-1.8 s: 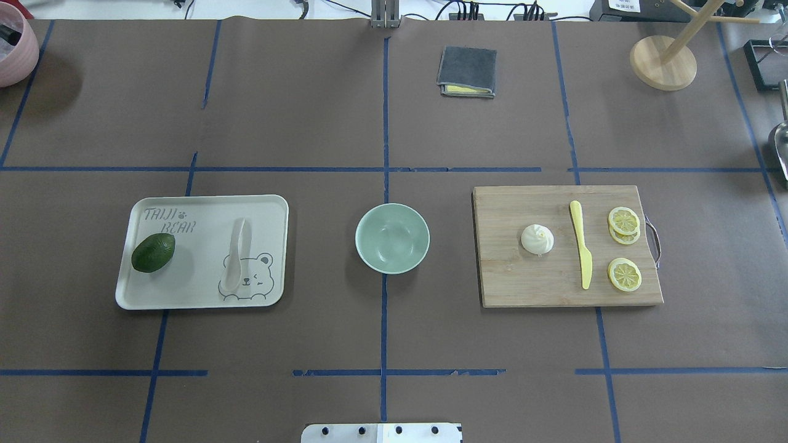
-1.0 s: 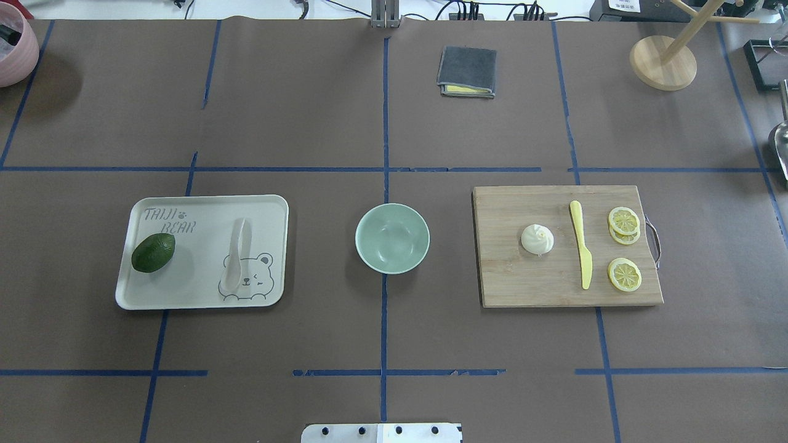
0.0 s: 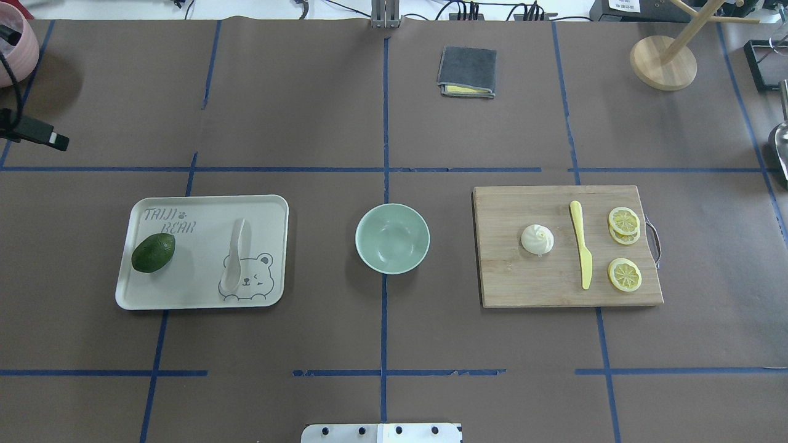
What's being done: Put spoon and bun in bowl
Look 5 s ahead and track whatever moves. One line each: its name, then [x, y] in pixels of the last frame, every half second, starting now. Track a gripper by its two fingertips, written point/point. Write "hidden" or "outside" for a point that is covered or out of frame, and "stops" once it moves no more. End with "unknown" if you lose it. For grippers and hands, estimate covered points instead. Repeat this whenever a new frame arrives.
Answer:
white ceramic spoon: [234, 258] [234, 258] [234, 258] [234, 258] [234, 258] [234, 256] [234, 253] [233, 239] [256, 221] [277, 206] [277, 194]
robot's left gripper: [22, 136]/[64, 145] [114, 164]/[159, 167] [191, 206]/[234, 204] [223, 231]/[261, 229] [228, 236]/[256, 236] [232, 237]/[252, 236] [238, 235]/[246, 234] [233, 216]/[242, 216] [251, 192]/[259, 190] [272, 179]/[279, 176] [270, 165]/[278, 161]
robot's right gripper: outside outside outside [775, 126]/outside [771, 126]/outside [769, 127]/outside [768, 127]/outside [719, 136]/[767, 144] [627, 157]/[673, 166] [552, 194]/[598, 199] [523, 221]/[569, 225]

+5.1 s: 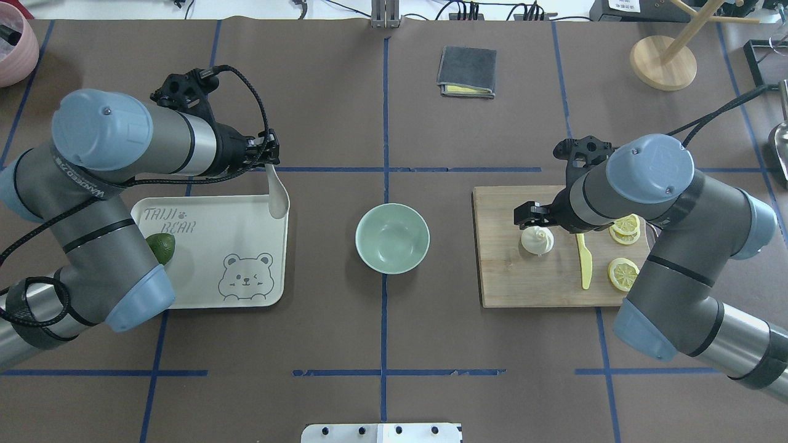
white ceramic spoon: [277, 192] [285, 185] [305, 177] [352, 176] [378, 199] [387, 215] [393, 227] stops
white round bun: [537, 239] [537, 239] [537, 239] [536, 241] [533, 238] [532, 227] [525, 214] [485, 198] [453, 207] [419, 224] [394, 227]
robot's left gripper: [270, 163]/[278, 159] [276, 155]/[284, 151] [302, 145]/[310, 141] [338, 151]/[345, 146] [364, 175]/[371, 170] [379, 199]/[386, 194] [362, 197]/[391, 178] [299, 166]/[345, 151] [214, 131]/[266, 130] [146, 100]/[201, 110] [92, 88]/[149, 104]
robot's right gripper: [522, 224]/[568, 228] [518, 233]/[561, 236] [520, 236]/[554, 238] [530, 237]/[539, 238] [530, 234]/[537, 234] [530, 216]/[535, 216] [522, 210]/[527, 211] [484, 192]/[489, 192] [441, 203]/[447, 204] [406, 222]/[411, 222] [387, 218]/[392, 218]

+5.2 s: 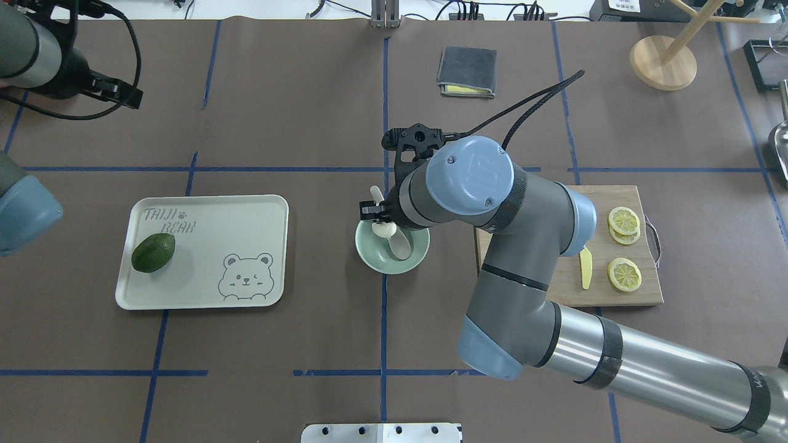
white round bun: [384, 225] [373, 228] [388, 246] [382, 242] stops
robot's left gripper: [65, 79]/[123, 99] [4, 65]/[63, 90] outside/[18, 85] outside outside outside outside outside stops
robot's right gripper: [376, 217]/[396, 216] [360, 216]/[409, 213] [361, 215]/[410, 212] [371, 209]/[419, 208] [448, 186]/[499, 183] [547, 161]/[599, 149] [654, 137]/[705, 124] [763, 132]/outside outside outside outside

